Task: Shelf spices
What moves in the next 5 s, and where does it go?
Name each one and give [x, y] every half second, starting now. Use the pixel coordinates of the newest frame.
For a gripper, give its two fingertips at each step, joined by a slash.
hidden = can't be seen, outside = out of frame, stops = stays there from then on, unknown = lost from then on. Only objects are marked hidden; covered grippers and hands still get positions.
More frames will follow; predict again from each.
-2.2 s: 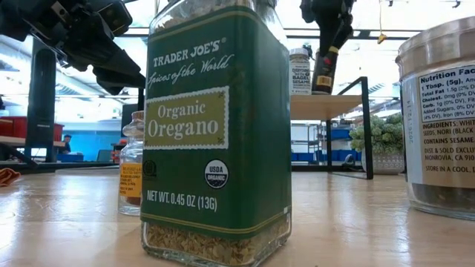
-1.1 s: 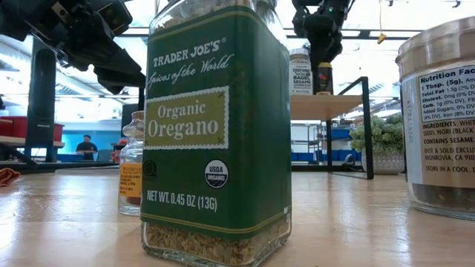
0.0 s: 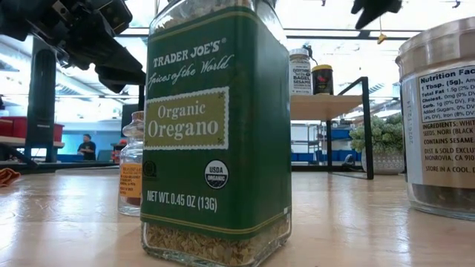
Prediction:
seasoning jar with gold lid: [450, 119] [450, 119] [450, 119] [410, 121] [309, 124] [309, 124] [309, 124] hidden hidden hidden hidden
robot's left gripper: [151, 80]/[142, 67] [151, 79]/[142, 66] [151, 80]/[142, 66] [151, 80]/[142, 66] [151, 80]/[142, 66] [151, 80]/[142, 65] [162, 55]/[154, 37] [165, 46]/[157, 26] [167, 46]/[159, 26] [160, 53]/[155, 28] [183, 29]/outside
robot's right gripper: [354, 15]/[358, 30] [441, 65]/[429, 84] outside [461, 200]/[454, 204] [353, 156]/[353, 156] [382, 116]/[382, 116] [358, 145]/[358, 145] [272, 140]/[272, 140] [238, 114]/[238, 114] [280, 110]/[280, 110] [326, 150]/[326, 150]

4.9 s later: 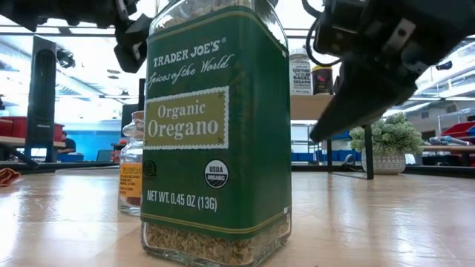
corked saffron jar: [142, 164] [142, 164] [142, 164] [148, 165] [148, 165] [156, 165] [173, 166] [178, 166] hidden hidden hidden
green oregano jar: [217, 128] [217, 128] [217, 128] [217, 128] [217, 128] [220, 128] [230, 128] [237, 128] stops
robot's left gripper: [181, 22]/outside [165, 75]/[172, 52] [148, 120]/[163, 97] [151, 161]/[167, 146] [155, 158]/[175, 138] [153, 191]/[187, 173] [172, 186]/[212, 159] [191, 175]/[227, 176] [212, 169]/[253, 166] [238, 171]/[271, 182] [251, 175]/[273, 177]
robot's right gripper: [314, 140]/[314, 140] [361, 168]/[361, 168] [396, 165]/[396, 165] [432, 152]/[432, 152] [464, 118]/[464, 118] outside outside outside outside outside [474, 121]/[473, 122]

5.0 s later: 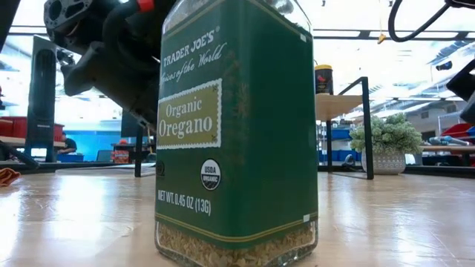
robot's left gripper: [251, 175]/[273, 177] [240, 108]/[265, 95] [207, 70]/[229, 65] [204, 92]/[226, 90] [202, 94]/[227, 91] [203, 94]/[227, 93] [205, 92]/[229, 93] [189, 97]/[215, 97] [190, 93]/[217, 93] [188, 97]/[219, 96] [189, 91]/[223, 91]

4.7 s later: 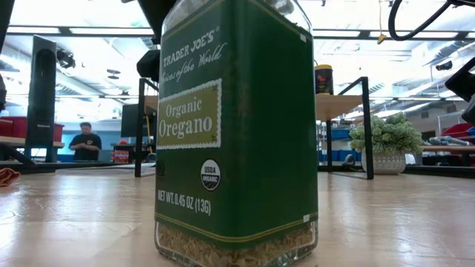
robot's left gripper: [187, 96]/[220, 96] [189, 82]/[223, 83] [193, 62]/[227, 62] [192, 34]/[225, 34] outside [166, 34]/[202, 13] [166, 60]/[202, 44] [179, 72]/[208, 66] [192, 76]/[214, 76] [193, 83]/[214, 82] [205, 84]/[226, 82]
robot's right gripper: outside outside outside outside outside outside [471, 127]/[471, 127] [454, 128]/[453, 128] stops

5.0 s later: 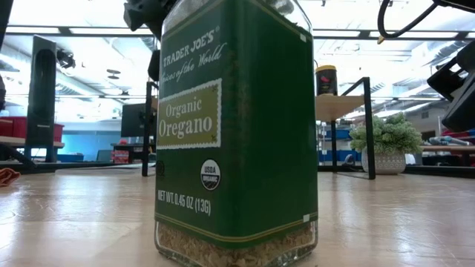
robot's left gripper: [205, 84]/[226, 82] [210, 79]/[231, 75] [214, 80]/[234, 76] [212, 81]/[232, 78] [214, 74]/[235, 70] [207, 26]/[230, 21] [151, 22]/[169, 7] [119, 63]/[130, 47] [107, 89]/[110, 68] [124, 70]/[115, 48] [117, 78]/[97, 61]
robot's right gripper: [453, 128]/[452, 129] [453, 128]/[452, 129] [454, 128]/[453, 129] [453, 128]/[453, 129] [453, 128]/[453, 129] [455, 126]/[454, 126] [444, 41]/[444, 41] outside outside outside outside

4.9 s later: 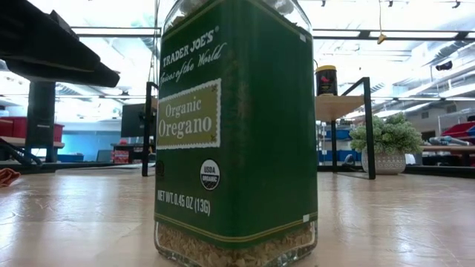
green oregano jar: [237, 128] [237, 128] [237, 128] [237, 124] [239, 122] [240, 126] [227, 123] [213, 121] [201, 39] [215, 37] [223, 67]
robot's left gripper: [117, 78]/[97, 60] [118, 78]/[99, 62] [119, 78]/[101, 62] [119, 78]/[101, 61] [118, 79]/[99, 62] [118, 81]/[98, 65] [118, 81]/[98, 65] [118, 81]/[98, 65] [118, 81]/[98, 65] [119, 77]/[100, 55] [167, 107]/[165, 99]
robot's right gripper: outside outside/[243, 10] outside/[325, 17] outside/[323, 130] [247, 150]/[283, 159] [243, 84]/[272, 115] [208, 60]/[242, 101] [211, 69]/[229, 93] outside/[219, 26] [218, 15]/[225, 29] [224, 52]/[229, 59]

